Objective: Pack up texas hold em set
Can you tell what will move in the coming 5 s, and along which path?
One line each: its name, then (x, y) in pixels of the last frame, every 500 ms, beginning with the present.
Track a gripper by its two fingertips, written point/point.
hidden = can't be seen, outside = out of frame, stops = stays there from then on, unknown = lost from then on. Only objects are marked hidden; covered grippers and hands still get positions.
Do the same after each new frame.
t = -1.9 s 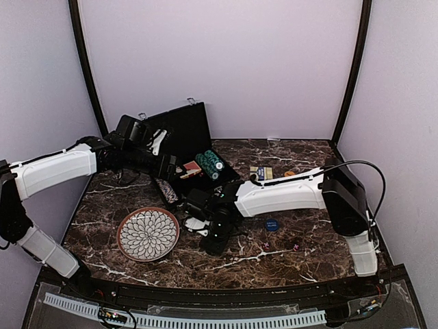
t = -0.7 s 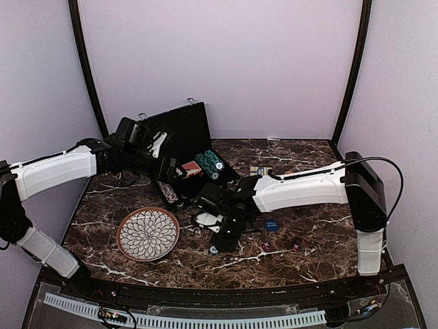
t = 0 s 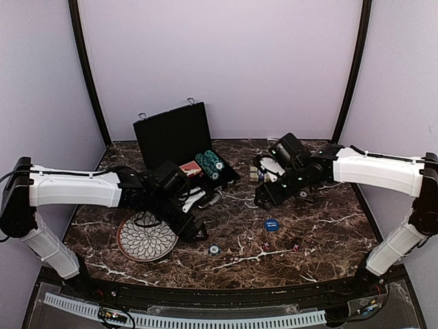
robot's left gripper: (193, 224)/(207, 238) (209, 239)/(222, 254) (211, 241)/(223, 256) (211, 244)/(220, 259) (211, 245)/(219, 257) (212, 246)/(219, 257) (214, 247)/(220, 257) stops
robot's right gripper: (255, 204)/(273, 194) (265, 208)/(284, 199) (266, 211)/(284, 201) (266, 212)/(285, 203) (265, 213)/(283, 204) (264, 214)/(282, 205) (263, 215)/(281, 206) (263, 215)/(281, 208) (264, 218)/(282, 212) stops

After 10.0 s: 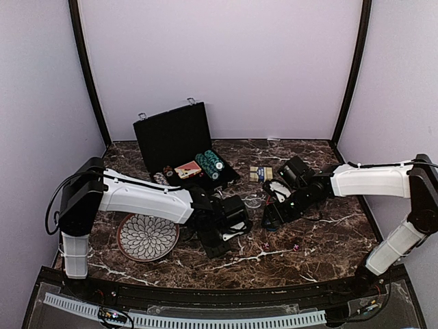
robot's left gripper: (216, 244)/(221, 254) (216, 245)/(221, 254) (219, 242)/(224, 252) (220, 239)/(228, 253) (218, 240)/(228, 255) (217, 244)/(225, 258) (217, 244)/(224, 256) (217, 245)/(223, 255) (219, 244)/(225, 254) (221, 240)/(227, 250) (222, 238)/(230, 256)

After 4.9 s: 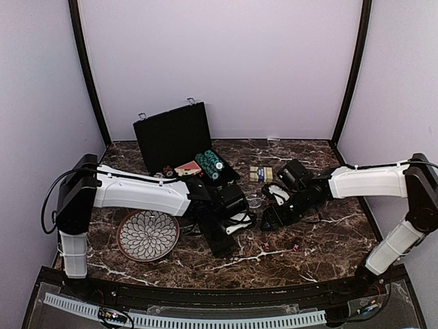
robot's left gripper: (221, 238)/(230, 255) (222, 243)/(228, 259) (223, 246)/(227, 257) (224, 245)/(228, 256) (228, 241)/(232, 251) (226, 227)/(232, 237) (228, 221)/(235, 230) (230, 222)/(236, 231) (230, 222)/(237, 231) (230, 223)/(236, 231) (223, 221)/(234, 236)
robot's right gripper: (261, 229)/(277, 224) (262, 230)/(278, 225) (262, 230)/(278, 225) (262, 230)/(278, 225) (262, 230)/(278, 225) (256, 228)/(269, 228) (244, 220)/(252, 225) (239, 218)/(244, 224) (233, 223)/(238, 228) (233, 228)/(233, 228) (239, 225)/(239, 225)

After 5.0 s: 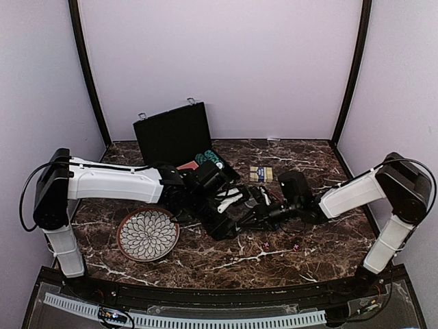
green poker chip: (236, 227) (237, 217) (235, 216) (235, 215) (229, 195) (218, 177) stops
robot's left gripper: (224, 221)/(235, 235) (218, 210)/(226, 214) (229, 214)/(231, 214) (231, 213)/(231, 213) (224, 176)/(224, 177) (217, 168)/(217, 169) (213, 172)/(213, 173) (213, 172)/(214, 174) (213, 167)/(216, 170) (203, 152)/(215, 161) (196, 151)/(211, 161)
robot's right gripper: (238, 225)/(238, 226) (240, 216)/(240, 216) (237, 214)/(237, 214) (236, 213)/(236, 213) (250, 193)/(257, 197) (256, 198)/(263, 203) (257, 198)/(264, 204) (257, 201)/(265, 207) (260, 203)/(270, 208) (275, 184)/(296, 185) (288, 197)/(310, 193)

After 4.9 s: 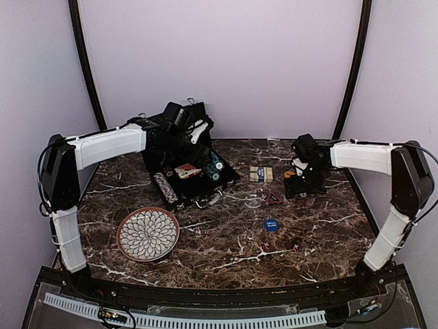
red poker chip: (303, 195) hidden hidden hidden hidden hidden hidden hidden hidden hidden (220, 187)
robot's left gripper: (197, 150)/(212, 160) (196, 153)/(211, 163) (197, 155)/(212, 164) (198, 155)/(213, 165) (198, 156)/(215, 163) (207, 178)/(219, 172) (218, 184)/(225, 172) (227, 195)/(233, 182) (237, 200)/(240, 190) (241, 198)/(242, 194) (229, 193)/(230, 189)
robot's right gripper: (287, 196)/(310, 193) (293, 199)/(310, 196) (296, 200)/(307, 198) (297, 199)/(307, 198) (295, 190)/(305, 189) (256, 184)/(266, 180) (235, 204)/(244, 198) (234, 204)/(243, 198) (234, 204)/(243, 198) (236, 205)/(245, 199) (232, 197)/(253, 186)

